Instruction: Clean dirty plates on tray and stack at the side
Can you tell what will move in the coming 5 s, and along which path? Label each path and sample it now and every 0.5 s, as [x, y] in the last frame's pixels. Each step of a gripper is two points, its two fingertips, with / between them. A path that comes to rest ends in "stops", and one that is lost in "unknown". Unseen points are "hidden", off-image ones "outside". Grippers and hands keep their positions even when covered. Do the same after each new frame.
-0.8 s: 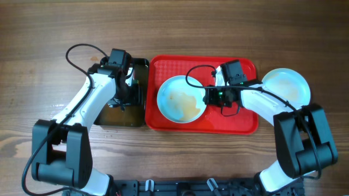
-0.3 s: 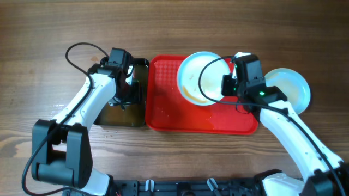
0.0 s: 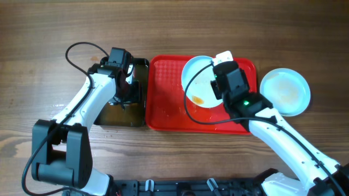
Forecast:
pale blue plate: [204, 82] [187, 81] [220, 75] [264, 78] [285, 87] [286, 92] stops
robot's left gripper: [125, 100]/[141, 99] [125, 99]/[142, 98] [125, 98]/[141, 98] [125, 98]/[141, 98] [125, 98]/[142, 98] [117, 95]/[142, 90] [104, 104]/[133, 101] [95, 110]/[126, 109] stops
robot's right gripper: [227, 73]/[227, 73] [201, 67]/[201, 67] [220, 59]/[220, 59] [289, 86]/[289, 86] [301, 93]/[308, 103] [227, 93]/[252, 95] [244, 95]/[274, 92] [247, 100]/[278, 96] [252, 99]/[286, 93] [239, 102]/[268, 96] [238, 104]/[267, 98]

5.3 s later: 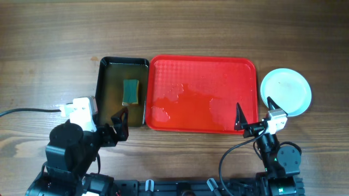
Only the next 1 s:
robot's left gripper: [95, 110]/[126, 109] [87, 118]/[115, 113] [92, 101]/[119, 100]

